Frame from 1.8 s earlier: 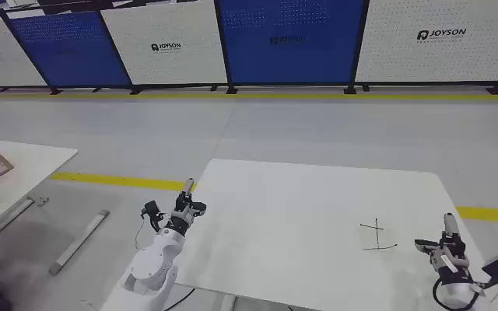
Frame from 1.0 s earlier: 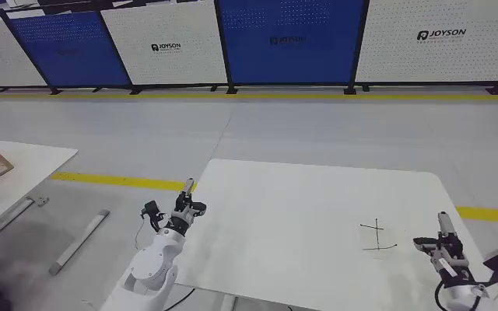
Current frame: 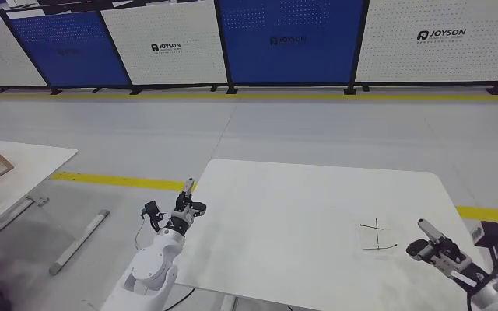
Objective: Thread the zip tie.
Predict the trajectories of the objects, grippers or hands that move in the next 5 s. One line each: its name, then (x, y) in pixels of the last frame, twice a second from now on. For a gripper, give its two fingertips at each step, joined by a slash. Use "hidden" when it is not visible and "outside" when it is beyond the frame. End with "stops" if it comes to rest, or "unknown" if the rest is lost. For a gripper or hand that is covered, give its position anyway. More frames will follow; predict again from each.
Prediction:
robot's right gripper: (421, 221)/(409, 244) (411, 224)/(409, 250) (408, 222)/(409, 246) (385, 217)/(401, 243) (388, 217)/(404, 240) (393, 218)/(413, 244) (392, 219)/(413, 244) (386, 230)/(415, 245) (381, 230)/(410, 249) (377, 230)/(407, 250) (375, 229)/(406, 250)

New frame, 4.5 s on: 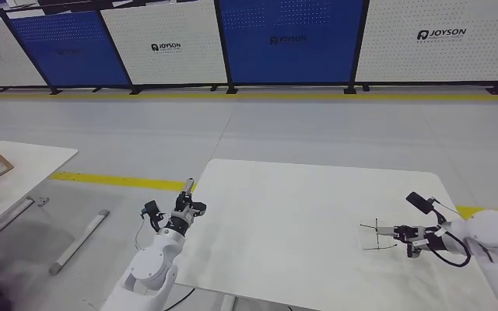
black zip tie: (381, 248) (381, 248) (381, 248) (381, 248) (381, 248) (380, 248) (380, 247) (386, 242) (391, 247) (382, 247) (371, 246)
robot's right gripper: (377, 230)/(407, 250) (375, 229)/(406, 250) (380, 237)/(403, 251) (387, 240)/(398, 247) (389, 241)/(399, 248) (387, 240)/(399, 248) (393, 244)/(393, 244) (399, 239)/(399, 240) (406, 244)/(407, 245) (400, 238)/(400, 238) (385, 241)/(385, 241)

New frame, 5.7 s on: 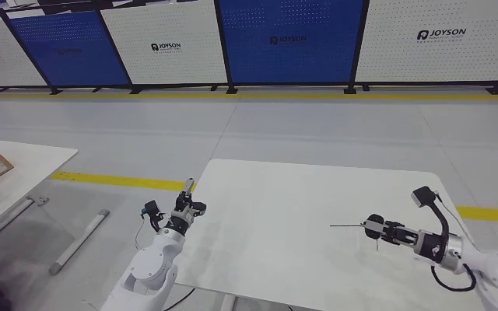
black zip tie: (349, 225) (346, 227) (335, 223) (314, 221) (314, 221) (314, 221) (313, 219) (317, 218) (318, 221) (313, 226) (308, 225)
robot's right gripper: (363, 223)/(363, 223) (361, 225)/(361, 225) (347, 216)/(347, 215) (329, 217)/(329, 217) (329, 217)/(329, 217) (328, 217)/(329, 217) (327, 215)/(327, 215) (327, 215)/(327, 215) (335, 222)/(335, 222) (326, 223)/(326, 222) (321, 224)/(322, 224)

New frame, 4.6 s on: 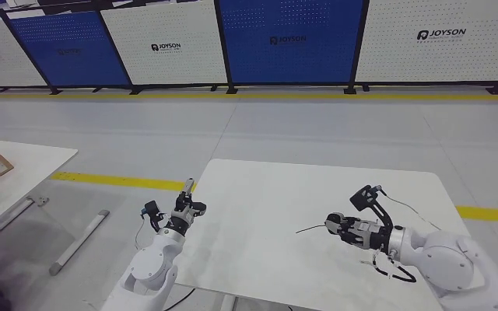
black zip tie: (312, 227) (307, 225) (301, 222) (297, 220) (299, 218) (304, 214) (306, 212) (305, 213) (299, 215) (292, 216) (290, 216)
robot's left gripper: (200, 204)/(190, 177) (200, 204)/(190, 177) (200, 204)/(190, 177) (200, 204)/(190, 177) (200, 204)/(190, 177) (200, 204)/(190, 177) (207, 207)/(200, 180) (229, 228)/(225, 193) (234, 232)/(228, 196) (244, 234)/(239, 196) (253, 238)/(244, 196)
robot's right gripper: (324, 223)/(324, 223) (321, 224)/(322, 224) (315, 217)/(316, 217) (309, 216)/(309, 215) (309, 212)/(309, 211) (317, 210)/(318, 210) (317, 210)/(318, 210) (317, 210)/(318, 210) (307, 214)/(307, 214) (304, 213)/(304, 213) (297, 213)/(298, 213)

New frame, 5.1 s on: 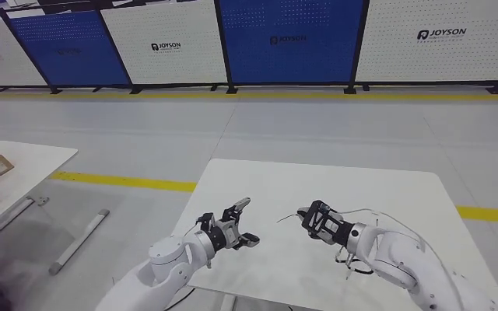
black zip tie: (289, 216) (289, 216) (289, 215) (284, 217) (279, 219) (278, 219) (278, 219) (278, 219) (275, 217) (269, 213) (265, 210)
robot's left gripper: (256, 238)/(248, 196) (256, 230)/(250, 188) (263, 247)/(259, 203) (267, 247)/(261, 201) (272, 251)/(264, 204) (274, 243)/(261, 196) (279, 239)/(269, 200) (278, 223)/(277, 217) (278, 222)/(278, 221) (267, 210)/(267, 209) (265, 208)/(265, 208)
robot's right gripper: (296, 214)/(297, 213) (296, 213)/(296, 213) (296, 213)/(296, 213) (288, 217)/(288, 217) (283, 218)/(283, 217) (283, 218)/(283, 217) (283, 218)/(283, 217) (283, 218)/(283, 217) (283, 220)/(283, 219) (289, 236)/(310, 195) (291, 241)/(314, 201)

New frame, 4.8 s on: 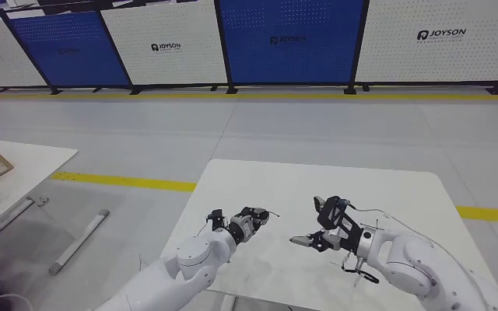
black zip tie: (266, 211) (264, 209) (261, 207) (260, 206) (262, 207) (263, 208) (268, 213) (272, 217) (274, 215) stops
robot's left gripper: (265, 208)/(265, 208) (261, 202)/(261, 201) (258, 202)/(258, 202) (258, 202)/(258, 202) (261, 203)/(261, 202) (262, 203)/(262, 203) (268, 209)/(268, 208) (272, 213)/(272, 213) (273, 211)/(273, 211) (278, 210)/(278, 210) (277, 210)/(277, 210)
robot's right gripper: (291, 241)/(314, 201) (291, 241)/(314, 201) (304, 216)/(317, 212) (305, 216)/(318, 213) (289, 221)/(300, 224) (288, 222)/(299, 224) (292, 217)/(297, 224) (295, 215)/(294, 226) (293, 211)/(293, 225) (287, 215)/(288, 229) (293, 212)/(294, 229)

